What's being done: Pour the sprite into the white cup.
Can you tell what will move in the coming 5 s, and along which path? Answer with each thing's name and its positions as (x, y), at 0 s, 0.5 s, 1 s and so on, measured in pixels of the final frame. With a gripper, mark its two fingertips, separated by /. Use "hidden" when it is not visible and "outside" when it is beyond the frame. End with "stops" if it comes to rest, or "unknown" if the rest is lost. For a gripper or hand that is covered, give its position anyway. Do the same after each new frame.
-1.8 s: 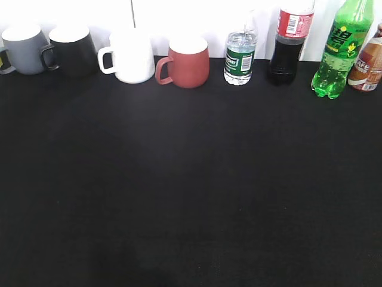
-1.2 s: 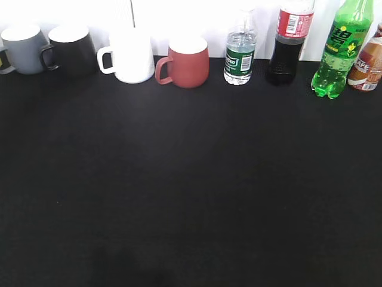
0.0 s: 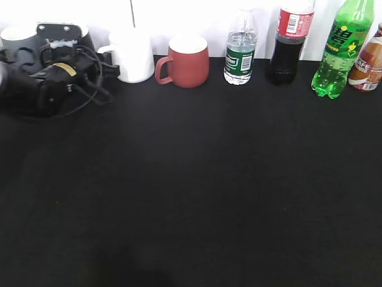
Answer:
white mug: (130, 55) (131, 53) (124, 46) (99, 22) (82, 4) (83, 6) (83, 6) (85, 7) (97, 17) (154, 61) (182, 100)
green Sprite bottle: (344, 45) (344, 45) (344, 45) (344, 45) (344, 45) (344, 45) (344, 45) (347, 45) (354, 38) (339, 15) (283, 29)
robot's left gripper: (95, 58)/(109, 58) (100, 53)/(113, 54) (105, 44)/(106, 45) outside outside outside outside outside outside (131, 18)/(133, 19) (161, 60)/(163, 62)
robot's right gripper: outside outside outside outside outside (373, 68)/outside (328, 62)/(362, 64) (318, 63)/(346, 64) (328, 55)/(349, 55) (303, 21)/(329, 8) (296, 55)/(312, 26)

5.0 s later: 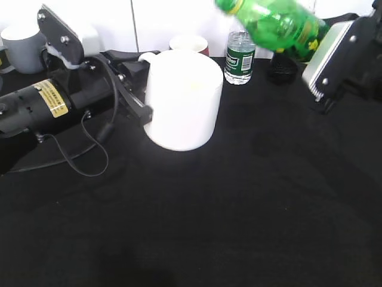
white mug: (182, 99) (182, 107) (182, 115) (182, 119) (182, 119) (177, 108) (164, 82) (154, 66) (145, 63) (137, 60) (131, 59)
green Sprite bottle: (283, 29) (279, 35) (275, 42) (273, 46) (273, 48) (287, 40) (318, 19) (337, 9) (340, 13) (343, 16) (359, 23)
robot's left gripper: (160, 59)/(161, 61) (163, 75)/(165, 77) (161, 79)/(163, 81) (162, 77)/(163, 79) (162, 77)/(164, 79) (162, 77)/(164, 79) (159, 70)/(160, 71) (52, 19)/(54, 19) (92, 44)/(94, 44) (107, 45)/(112, 46) (71, 38)/(89, 42)
robot's right gripper: (295, 54)/(312, 25) (299, 53)/(309, 23) (295, 40)/(301, 8) (295, 40)/(300, 9) (295, 39)/(299, 8) (295, 38)/(299, 7) (288, 35)/(306, 6) (310, 7)/(336, 3) (317, 15)/(342, 15) (312, 25)/(337, 24) (337, 24)/(363, 24)

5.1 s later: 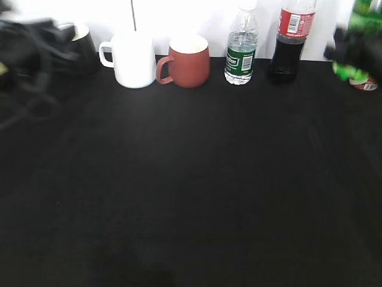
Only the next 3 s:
green Sprite bottle: (365, 25) (340, 39) (337, 43) stops
robot's left gripper: (55, 27)/(74, 30) (37, 11)/(58, 15) (37, 11)/(58, 15) (2, 92)/(40, 97) outside stops
robot's right gripper: (342, 32)/(368, 33) (318, 54)/(338, 55) (313, 65)/(343, 65) (363, 86)/outside outside stops

